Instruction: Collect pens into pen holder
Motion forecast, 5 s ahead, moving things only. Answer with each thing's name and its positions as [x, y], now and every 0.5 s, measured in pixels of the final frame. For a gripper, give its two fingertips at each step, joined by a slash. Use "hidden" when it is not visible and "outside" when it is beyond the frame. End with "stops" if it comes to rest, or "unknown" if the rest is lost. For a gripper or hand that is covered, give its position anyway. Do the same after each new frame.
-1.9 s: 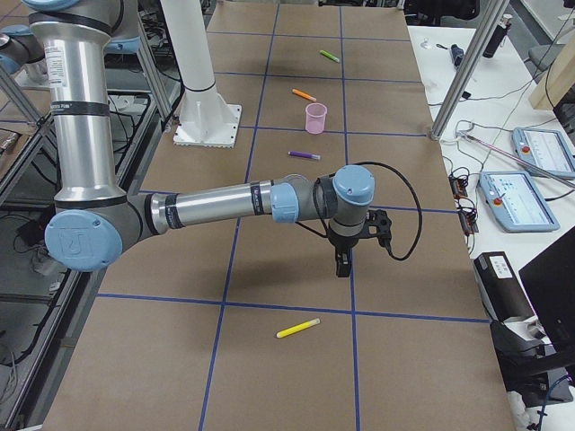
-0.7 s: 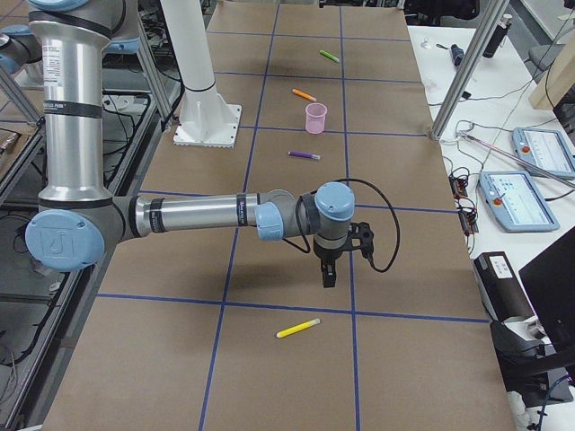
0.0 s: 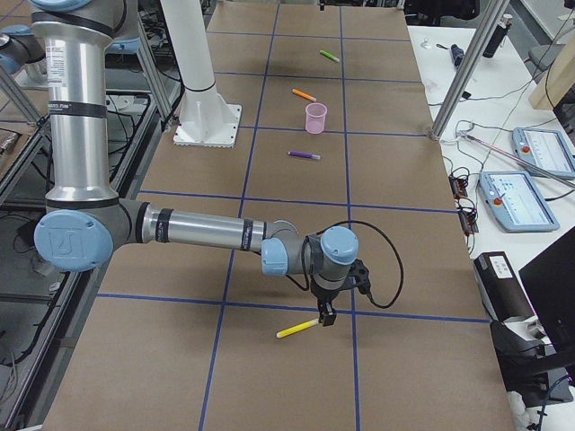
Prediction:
yellow pen: [298, 328] [298, 328] [298, 328] [298, 328] [298, 328] [302, 322] [322, 284] [335, 226] [336, 165] [336, 113] [329, 105]
robot's left gripper: [322, 6]/[321, 11] [323, 6]/[321, 11] [323, 5]/[321, 11] [323, 5]/[321, 11] [323, 5]/[321, 11] [323, 5]/[321, 11] [325, 3]/[322, 8] [328, 2]/[325, 7] [332, 7]/[328, 12] stops
robot's right gripper: [314, 294]/[321, 321] [307, 300]/[314, 328] [301, 304]/[307, 331] [303, 311]/[310, 336] [304, 317]/[309, 332] [305, 322]/[307, 328] [324, 289]/[325, 294] [349, 213]/[350, 217] [346, 143]/[345, 147] [341, 109]/[340, 113] [333, 101]/[332, 105]

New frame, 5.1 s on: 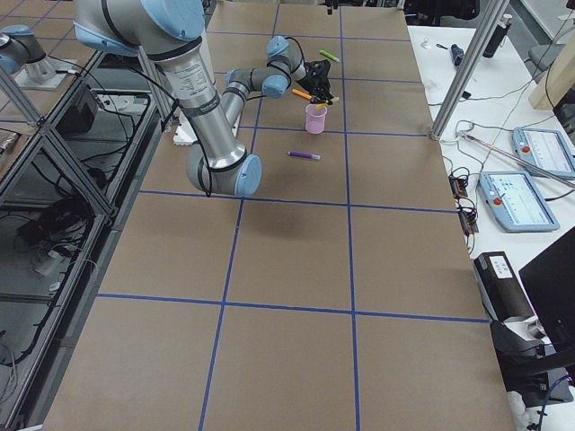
yellow pen: [327, 103] [320, 111] [314, 116] hidden hidden hidden hidden hidden hidden hidden hidden
robot's left gripper: [334, 10]/[329, 15] [335, 16]/[330, 23] [333, 33]/[327, 41] [333, 49]/[325, 56] [335, 54]/[327, 59] [335, 56]/[328, 60] [333, 58]/[332, 59] [340, 53]/[338, 54] [329, 71]/[326, 73] [329, 91]/[327, 93] [331, 99]/[329, 101]
robot's right gripper: [332, 101]/[331, 104] [331, 99]/[328, 107] [328, 87]/[321, 107] [338, 108]/[331, 128] [336, 128]/[330, 148] [336, 129]/[330, 149] [336, 127]/[330, 147] [339, 131]/[332, 151] [336, 141]/[330, 161] stops

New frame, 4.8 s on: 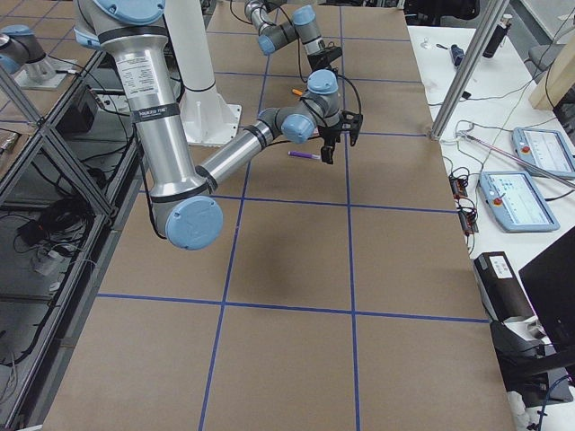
robot's left gripper: [333, 97]/[330, 99] [328, 102]/[326, 103] [328, 103]/[324, 106] [332, 99]/[321, 106] [337, 86]/[330, 93] [335, 74]/[328, 80] stops
robot's right gripper: [337, 143]/[330, 163] [337, 143]/[330, 163] [337, 143]/[330, 163] [334, 145]/[327, 165] [321, 141]/[314, 159] [314, 138]/[308, 154] [314, 143]/[309, 156] [312, 147]/[309, 160] [309, 150]/[306, 162] stops

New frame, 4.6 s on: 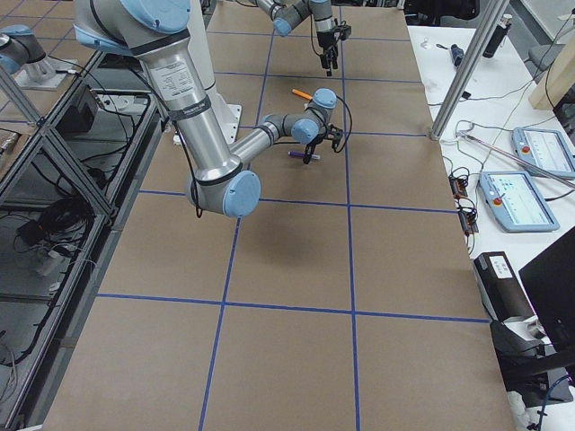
purple pen: [304, 155] [304, 155] [304, 155] [304, 155] [310, 136] [316, 116] [323, 108] [322, 107] [321, 106] [319, 106] [317, 109]
robot's right gripper: [309, 152]/[305, 163] [308, 151]/[305, 162] [307, 153]/[304, 162] [306, 155]/[305, 158] [311, 135]/[310, 138] [320, 112]/[319, 116] [327, 106]/[326, 109] stops

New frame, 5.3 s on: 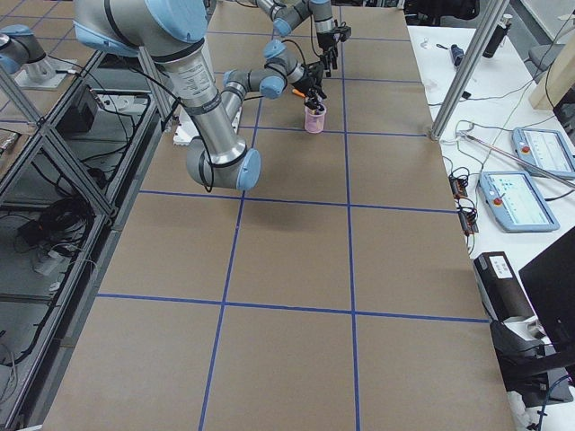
robot's left gripper: [333, 71]/[328, 78] [327, 74]/[322, 82] [318, 85]/[313, 92] [315, 88]/[308, 94] [314, 94]/[307, 100] [313, 95]/[307, 100] [312, 95]/[307, 100] [312, 96]/[307, 100] [309, 96]/[308, 98] [316, 84]/[314, 86] [325, 75]/[324, 77]
robot's right gripper: [324, 97]/[322, 109] [324, 92]/[322, 110] [332, 104]/[329, 122] [335, 118]/[333, 136] [337, 120]/[335, 138] [337, 120]/[335, 139] [337, 120]/[335, 138] [337, 118]/[335, 137] [338, 117]/[336, 136] stops

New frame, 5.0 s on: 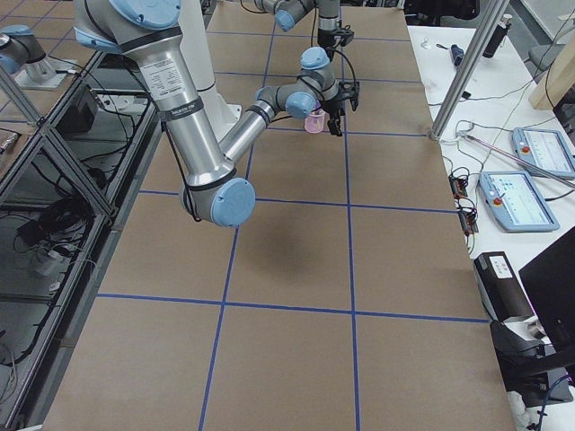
robot's left gripper: [325, 75]/[324, 76] [329, 88]/[328, 90] [335, 99]/[333, 100] [334, 101]/[332, 102] [333, 101]/[331, 102] [329, 103]/[328, 104] [326, 102]/[325, 103] [326, 98]/[322, 103] [330, 82]/[323, 88] [332, 44]/[325, 50] [324, 11]/[316, 20]
robot's right gripper: [342, 116]/[340, 135] [344, 118]/[341, 137] [344, 119]/[341, 138] [344, 120]/[341, 139] [344, 120]/[341, 139] [344, 121]/[341, 140] [344, 121]/[341, 140] [344, 121]/[341, 140] [344, 126]/[341, 146] [345, 164]/[345, 185] [337, 226]/[340, 254]

